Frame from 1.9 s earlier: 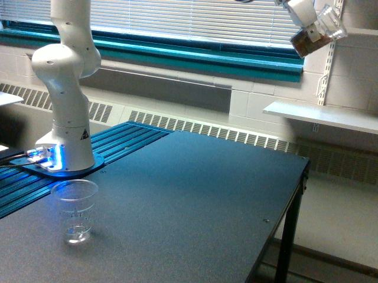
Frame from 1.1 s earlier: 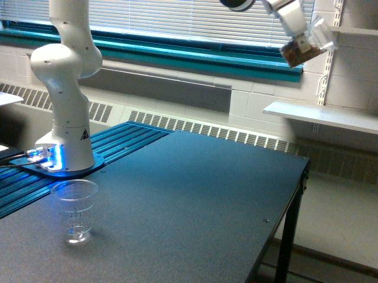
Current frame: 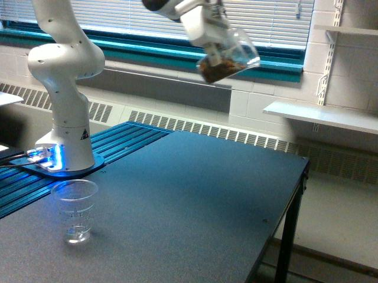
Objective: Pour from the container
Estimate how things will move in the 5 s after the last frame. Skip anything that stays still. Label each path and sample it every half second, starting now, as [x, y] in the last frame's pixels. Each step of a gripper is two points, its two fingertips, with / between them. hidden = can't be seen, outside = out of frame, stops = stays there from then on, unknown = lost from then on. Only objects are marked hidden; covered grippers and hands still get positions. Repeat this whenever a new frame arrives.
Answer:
clear jar: [228, 57] [173, 71] [129, 89] [95, 105] [70, 120] [63, 137] [67, 150] [67, 155] [75, 159] [80, 161] [80, 162]
brown almonds: [220, 70] [164, 83] [121, 100] [91, 112] [67, 125] [60, 139] [63, 150] [63, 155] [71, 162] [77, 169] [78, 179]
gripper: [225, 67]/[227, 67] [168, 80]/[170, 80] [124, 98]/[127, 98] [91, 114]/[94, 113] [66, 125]/[70, 125] [60, 141]/[64, 141] [64, 149]/[67, 149] [62, 153]/[65, 153] [68, 156]/[71, 156] [74, 159]/[77, 159] [73, 160]/[76, 159]

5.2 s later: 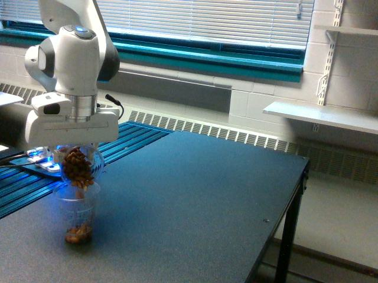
clear jar: [80, 162] [81, 161] [81, 159] [78, 157] [76, 157] [75, 156] stops
brown almonds: [78, 183] [79, 188] [81, 192] [79, 195] [78, 198] [78, 201] [78, 204] [79, 209] [80, 214] [81, 219] [82, 222]
gripper: [73, 160]/[76, 159] [74, 159]/[77, 159] [76, 156]/[79, 156] [73, 155]/[77, 154] [69, 154]/[72, 154] [69, 153]/[73, 153] [67, 152]/[70, 152] stops

